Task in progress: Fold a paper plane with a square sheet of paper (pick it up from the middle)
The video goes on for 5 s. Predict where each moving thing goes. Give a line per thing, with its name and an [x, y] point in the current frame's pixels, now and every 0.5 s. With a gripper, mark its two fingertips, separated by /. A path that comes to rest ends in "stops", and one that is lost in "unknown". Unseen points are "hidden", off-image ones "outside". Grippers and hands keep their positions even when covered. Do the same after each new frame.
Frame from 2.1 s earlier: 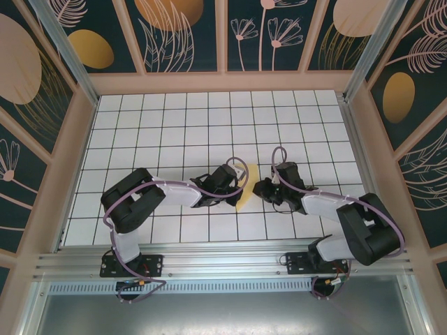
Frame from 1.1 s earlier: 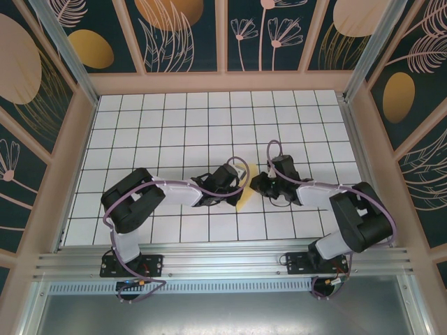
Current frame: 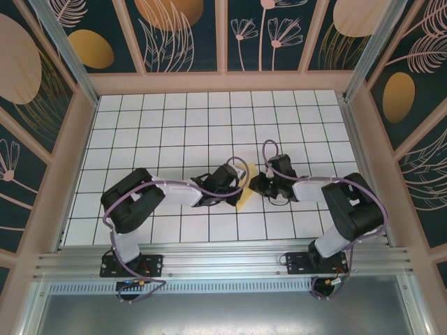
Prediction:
robot's left gripper: [239, 193]/[239, 193] [239, 193]/[239, 193] [239, 193]/[239, 193] [233, 186]/[238, 188] [249, 189]/[249, 189] [241, 190]/[241, 190] [239, 192]/[239, 192] [239, 193]/[239, 193] stops
robot's right gripper: [250, 186]/[252, 187] [251, 183]/[253, 184] [251, 186]/[253, 187] [251, 182]/[253, 184] [257, 178]/[261, 180] [256, 182]/[260, 185] [254, 184]/[259, 187] [252, 185]/[256, 188] [251, 184]/[256, 188] [250, 182]/[254, 185] [248, 186]/[249, 187]

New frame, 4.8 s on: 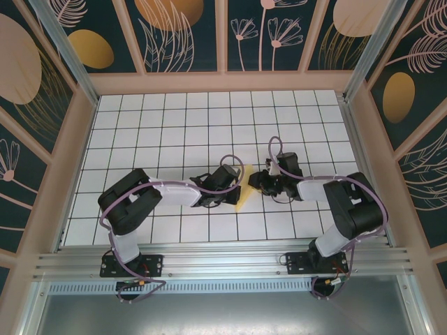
robot's left gripper: [237, 194]/[237, 194] [230, 192]/[234, 192] [233, 199]/[240, 201] [237, 202]/[246, 205] [236, 201]/[245, 205] [235, 204]/[242, 207] [236, 202]/[242, 205] [238, 203]/[238, 203] [235, 203]/[235, 203] stops
robot's right gripper: [247, 182]/[251, 185] [245, 186]/[246, 186] [247, 191]/[248, 191] [252, 190]/[252, 191] [252, 190]/[253, 191] [251, 190]/[252, 191] [251, 189]/[252, 191] [250, 190]/[252, 192] [253, 182]/[261, 187] [246, 190]/[249, 192] [238, 188]/[240, 189]

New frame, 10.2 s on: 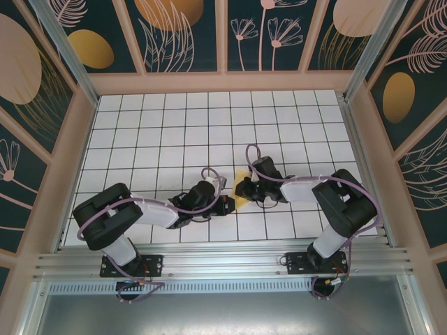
robot's right gripper: [236, 193]/[238, 193] [236, 193]/[238, 193] [236, 193]/[238, 193] [236, 193]/[238, 193] [236, 193]/[238, 194] [236, 192]/[238, 193] [241, 184]/[244, 186] [237, 192]/[239, 193] [245, 182]/[247, 183] [248, 176]/[250, 177] [255, 166]/[257, 168]

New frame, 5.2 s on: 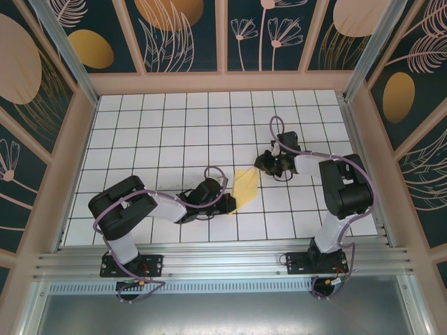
robot's left gripper: [235, 205]/[235, 205] [235, 205]/[235, 205] [234, 205]/[234, 205] [233, 203]/[234, 203] [232, 210]/[232, 210] [225, 214]/[226, 214] [225, 199]/[227, 199] [232, 191]/[235, 191] [237, 195]/[237, 195] stops
robot's right gripper: [255, 165]/[258, 167] [243, 177]/[245, 178] [239, 186]/[241, 187] [239, 186]/[240, 187] [238, 186]/[240, 187] [237, 186]/[239, 187] [237, 183]/[240, 184] [249, 183]/[255, 186] [251, 189]/[258, 192] [249, 189]/[257, 193] [247, 187]/[253, 191]

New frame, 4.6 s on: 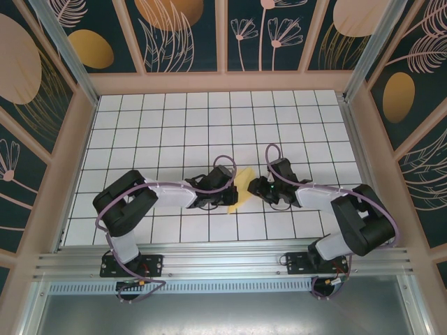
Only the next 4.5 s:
robot's left gripper: [235, 198]/[236, 198] [237, 199]/[238, 199] [237, 201]/[238, 201] [237, 192]/[237, 192] [235, 196]/[235, 196] [234, 200]/[234, 200] [234, 201]/[234, 201] [234, 197]/[235, 197] [212, 185]/[216, 184] [185, 182]/[190, 180]
robot's right gripper: [249, 189]/[256, 193] [246, 186]/[252, 190] [244, 186]/[249, 189] [244, 187]/[249, 190] [240, 187]/[246, 190] [237, 189]/[242, 192] [237, 192]/[240, 193] [238, 190]/[239, 190] [255, 173]/[256, 173] [251, 181]/[252, 180]

